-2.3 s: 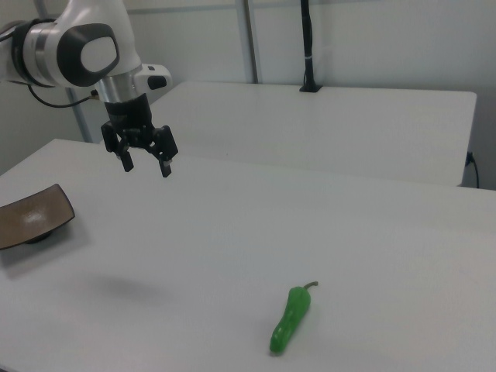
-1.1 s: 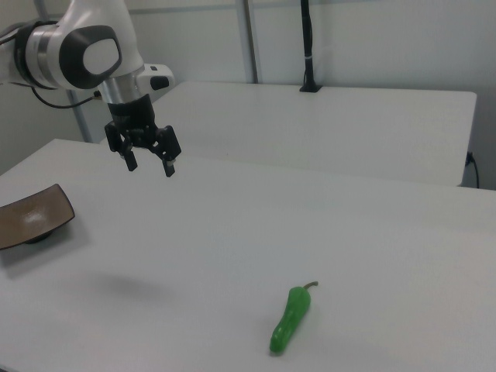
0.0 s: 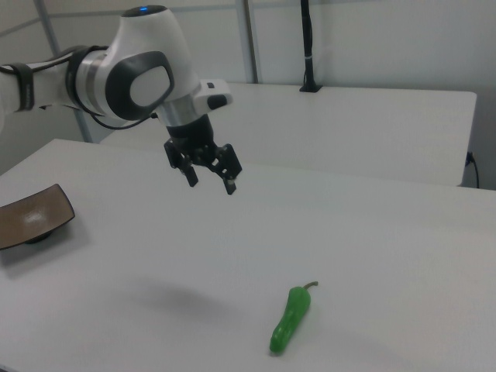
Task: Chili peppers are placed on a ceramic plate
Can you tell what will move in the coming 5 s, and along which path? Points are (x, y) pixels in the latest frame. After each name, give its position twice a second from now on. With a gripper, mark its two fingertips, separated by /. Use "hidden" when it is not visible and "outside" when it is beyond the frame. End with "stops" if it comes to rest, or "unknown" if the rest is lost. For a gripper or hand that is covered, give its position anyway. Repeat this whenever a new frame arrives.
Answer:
green chili pepper: (291, 319) (291, 319) (291, 319) (291, 319) (291, 319) (291, 317) (286, 309) (256, 265) (222, 223) (178, 186) (127, 173)
gripper: (232, 191)/(197, 185) (275, 210)/(237, 204) (292, 255)/(253, 245) (307, 289)/(269, 276) (315, 319)/(278, 304) (305, 324)/(288, 318) (301, 319)/(288, 313) (281, 275)/(268, 269) (231, 231)/(219, 225) (196, 194)/(183, 187) (128, 172)/(117, 167)

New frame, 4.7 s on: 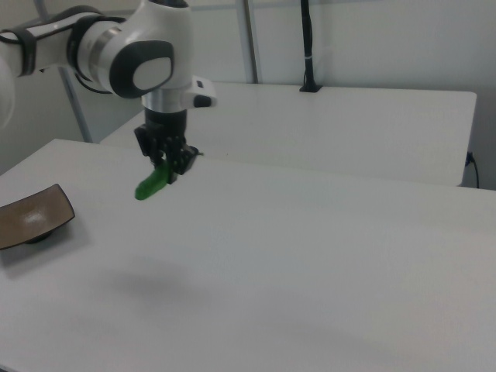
green chili pepper: (164, 174) (109, 172) (59, 174) (39, 189) (40, 200) (41, 210) (41, 216) stops
gripper: (175, 184)/(163, 177) (107, 167)/(96, 161) (68, 180)/(57, 176) (46, 191)/(37, 186) (47, 198)/(38, 192) (44, 204)/(27, 195) (62, 192)/(35, 180) (94, 197)/(66, 190) (122, 202)/(92, 199) (163, 196)/(133, 192) (170, 202)/(139, 197)

